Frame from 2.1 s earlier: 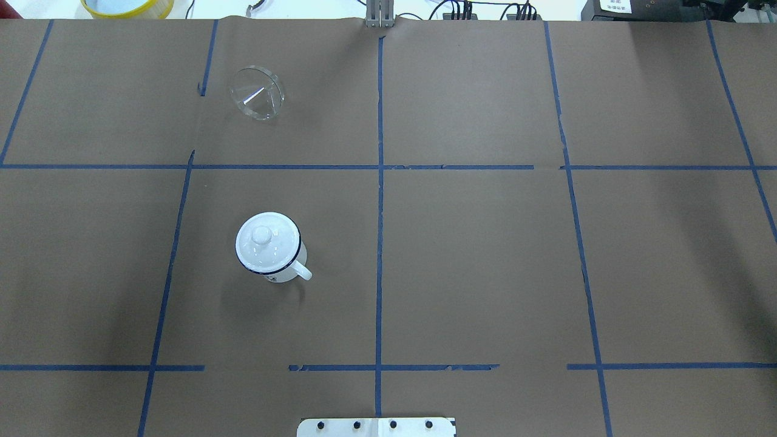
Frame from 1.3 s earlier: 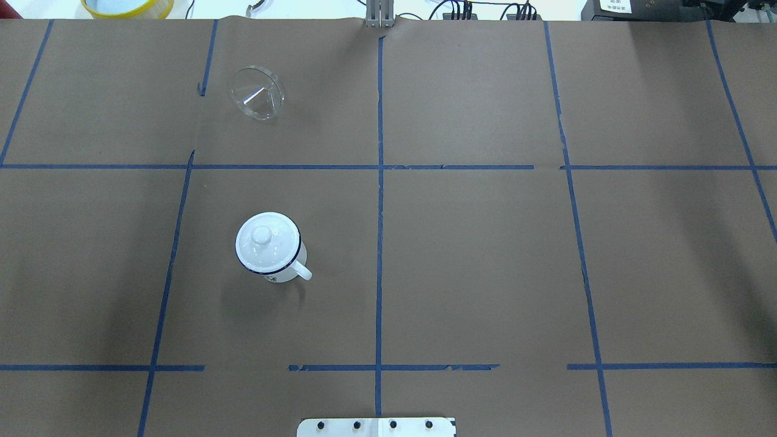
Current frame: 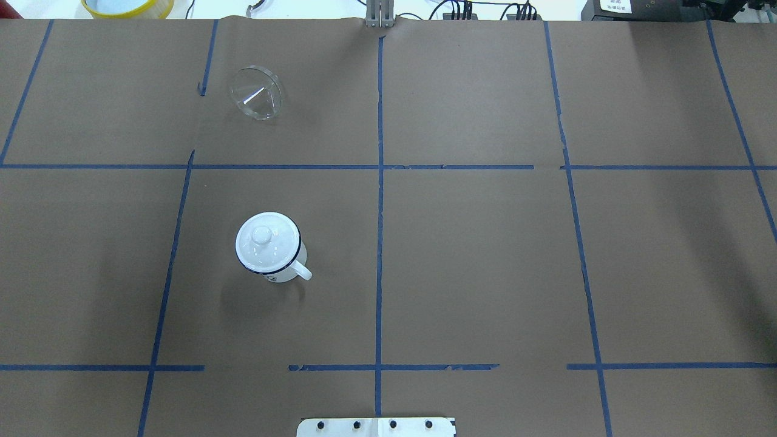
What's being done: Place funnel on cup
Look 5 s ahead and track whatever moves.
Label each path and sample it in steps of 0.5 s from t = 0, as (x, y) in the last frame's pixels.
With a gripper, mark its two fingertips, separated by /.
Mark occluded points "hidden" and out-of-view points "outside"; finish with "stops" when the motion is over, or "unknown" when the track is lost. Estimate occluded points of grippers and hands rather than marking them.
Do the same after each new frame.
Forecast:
white lid with knob: (267, 242) (267, 242) (267, 242) (267, 242) (267, 242) (267, 242) (267, 242) (254, 238) (231, 231) (194, 257) (197, 287)
robot's left gripper: outside (68, 147)/(115, 129) (166, 167)/(215, 146) (211, 213)/(259, 189) (224, 234)/(272, 212) (235, 240)/(282, 219) (247, 239)/(277, 226) (255, 236)/(273, 227) (221, 223)/(240, 214) (177, 255)/(197, 246) (182, 283)/(199, 273)

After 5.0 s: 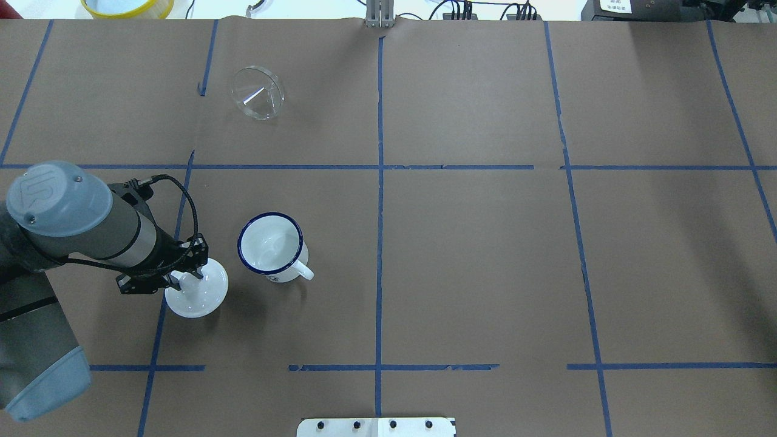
robot's left gripper: (182, 283)/(199, 273) (183, 286)/(200, 277) (177, 287)/(210, 269) (149, 248)/(189, 223) (149, 148)/(178, 115) (197, 88)/(207, 47) (224, 79)/(225, 37) (240, 82)/(241, 42) (248, 81)/(249, 44) (252, 74)/(252, 56) (257, 65)/(257, 63)

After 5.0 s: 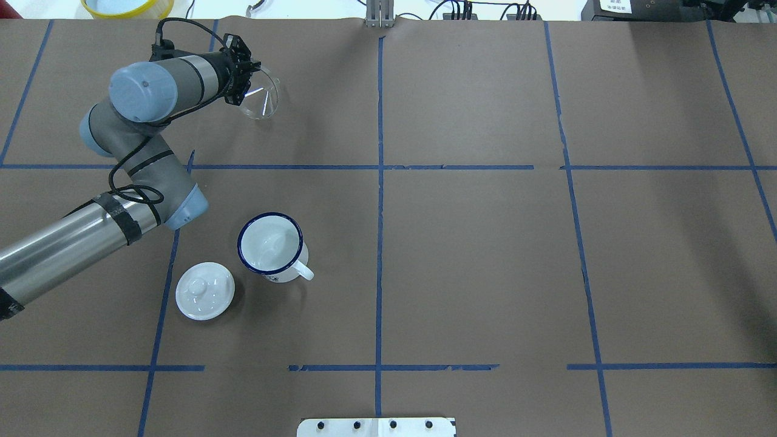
clear glass funnel: (257, 92) (269, 74) (267, 103) (272, 177) (273, 224) (268, 229) (265, 234) (266, 240) stops
robot's left gripper: (257, 65)/(257, 63) (275, 41)/(275, 39) (277, 95)/(278, 93) (279, 188)/(281, 186) (291, 195)/(293, 193) (285, 207)/(287, 206) (288, 215)/(290, 214) (289, 224)/(291, 223) (292, 226)/(295, 225) (290, 226)/(296, 223) (261, 214)/(305, 194)

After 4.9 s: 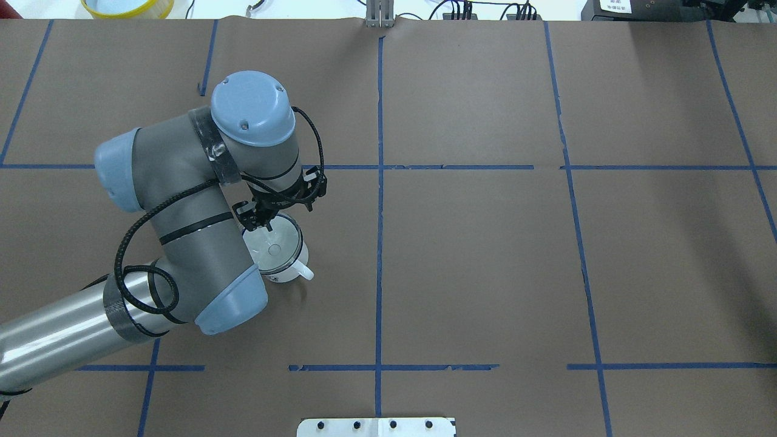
robot's left gripper: (272, 224)/(305, 209) (206, 158)/(261, 140) (47, 118)/(108, 117) outside outside outside outside outside outside stops

